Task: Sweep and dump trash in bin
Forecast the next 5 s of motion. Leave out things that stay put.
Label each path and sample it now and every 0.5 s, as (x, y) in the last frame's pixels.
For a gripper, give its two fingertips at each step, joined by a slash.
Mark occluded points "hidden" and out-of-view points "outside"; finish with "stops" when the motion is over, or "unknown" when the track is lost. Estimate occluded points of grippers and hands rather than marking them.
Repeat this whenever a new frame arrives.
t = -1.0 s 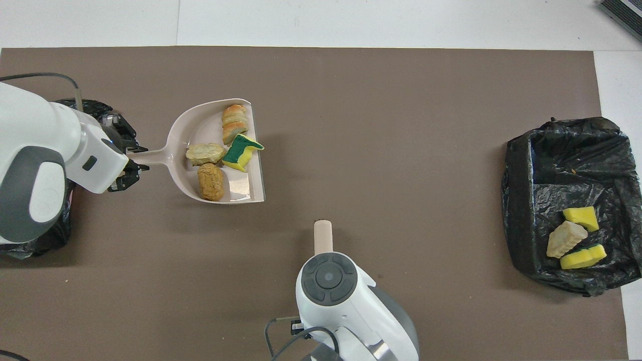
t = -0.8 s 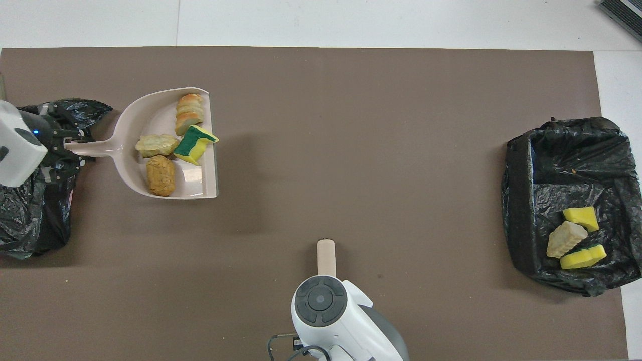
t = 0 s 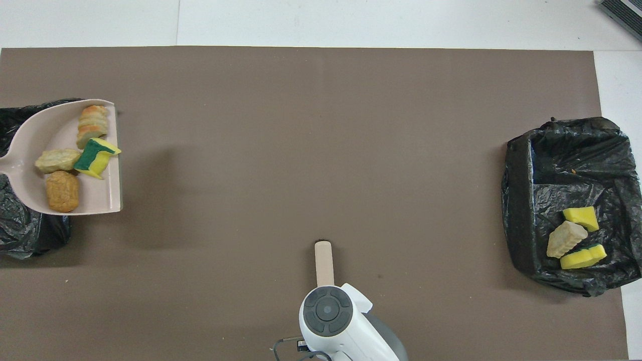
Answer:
beige dustpan: (57, 157) hidden hidden hidden hidden hidden (14, 127) (57, 110) (117, 111) (187, 119) (254, 131)
green and yellow sponge: (96, 157) (58, 161) (2, 164) (21, 170) (26, 169) (26, 169) (26, 169) (26, 169) (26, 169) hidden hidden
striped croissant: (92, 124) hidden hidden (11, 140) (7, 149) (7, 149) hidden (7, 149) hidden hidden hidden
pale bread piece: (57, 160) hidden hidden (1, 180) (5, 183) (6, 188) (6, 188) (6, 188) hidden hidden hidden
brown nugget: (62, 191) hidden hidden (29, 204) (28, 203) (28, 203) (28, 203) (28, 203) (28, 203) hidden hidden
robot's left gripper: outside outside outside outside outside outside outside outside (87, 160)/(71, 153) (164, 170)/(148, 164) (237, 183)/(223, 177)
robot's right gripper: (337, 348)/(326, 349) (334, 343)/(323, 344) (343, 322)/(306, 323) (376, 244)/(336, 239) (406, 215)/(363, 209) (506, 171)/(461, 161) (608, 170)/(553, 160) outside/(598, 183) outside/(600, 186) outside/(604, 185) outside/(598, 189)

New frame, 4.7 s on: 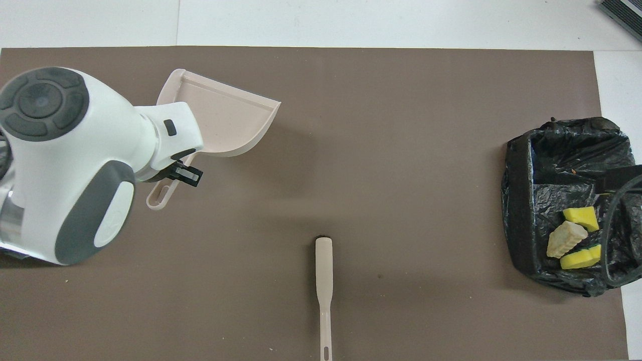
beige dustpan: (213, 122) (276, 136) (312, 152) stops
robot's left gripper: (188, 174)/(172, 167) (265, 185)/(251, 180) (307, 198)/(295, 195) (312, 187)/(285, 186) (264, 151)/(223, 153) (199, 138)/(156, 136) (141, 146)/(95, 140) (110, 160)/(60, 156) (88, 179)/(35, 175) (86, 190)/(32, 185) (85, 190)/(31, 184)

